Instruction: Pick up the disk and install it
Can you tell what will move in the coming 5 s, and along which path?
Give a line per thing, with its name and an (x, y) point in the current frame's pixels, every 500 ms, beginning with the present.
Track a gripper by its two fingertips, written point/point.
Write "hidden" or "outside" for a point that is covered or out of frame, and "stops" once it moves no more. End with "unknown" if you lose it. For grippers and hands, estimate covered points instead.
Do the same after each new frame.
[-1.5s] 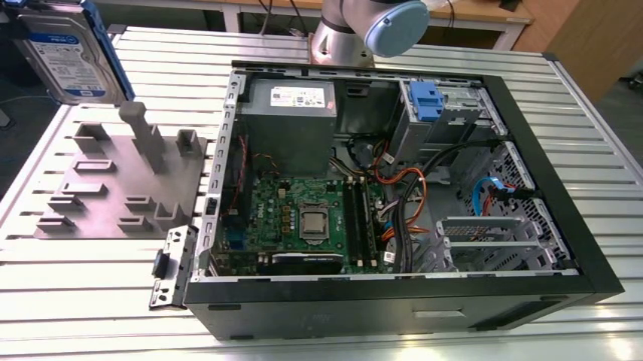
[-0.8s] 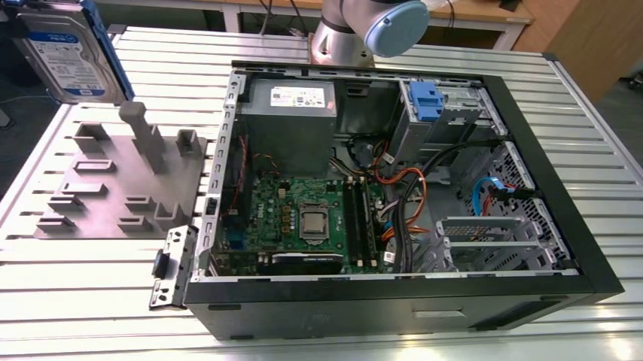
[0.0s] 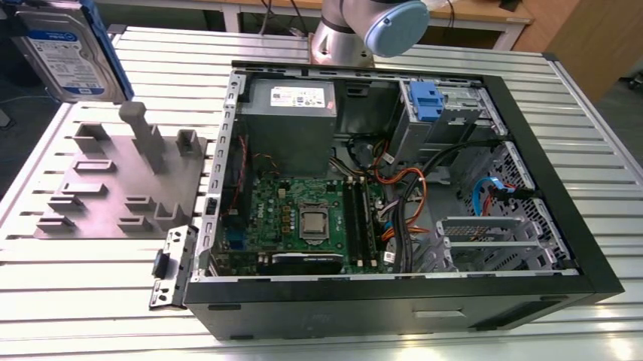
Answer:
hard disk in blue caddy: (71, 53) (71, 52) (70, 51) (69, 50) (68, 49) (67, 47) (67, 46) stops
gripper: (34, 22)/(24, 34) (33, 20)/(22, 32) (32, 19)/(22, 31) (32, 18)/(21, 30) (31, 16)/(20, 28) (29, 13)/(18, 25) (29, 12)/(17, 24) (28, 12)/(17, 23) stops

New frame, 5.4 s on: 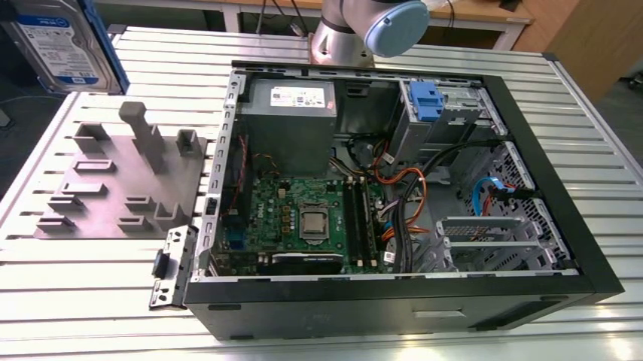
hard disk in blue caddy: (64, 41) (64, 40) (64, 40) (63, 39) (62, 37) (60, 33) (59, 31) (58, 30) stops
gripper: (25, 7)/(14, 19) (25, 6)/(13, 18) (24, 6)/(13, 17) (24, 5)/(12, 16) outside/(7, 9) outside/(6, 7) outside/(5, 6) outside/(5, 5) stops

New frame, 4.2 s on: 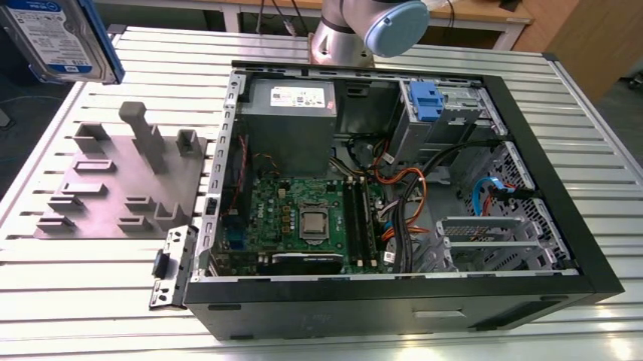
hard disk in blue caddy: (57, 28) (57, 27) (56, 26) (56, 25) (55, 24) (55, 23) (54, 22) (53, 21) stops
gripper: outside/(4, 3) outside/(3, 2) outside/(2, 1) outside outside outside outside outside outside stops

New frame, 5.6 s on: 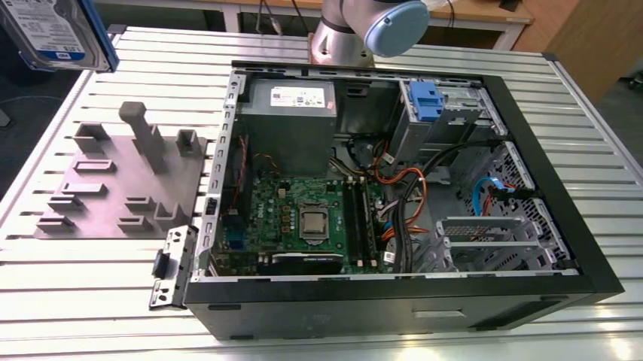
hard disk in blue caddy: (49, 14) (48, 12) (47, 11) (46, 9) (45, 8) (43, 5) (41, 1) (38, 0) (37, 0) stops

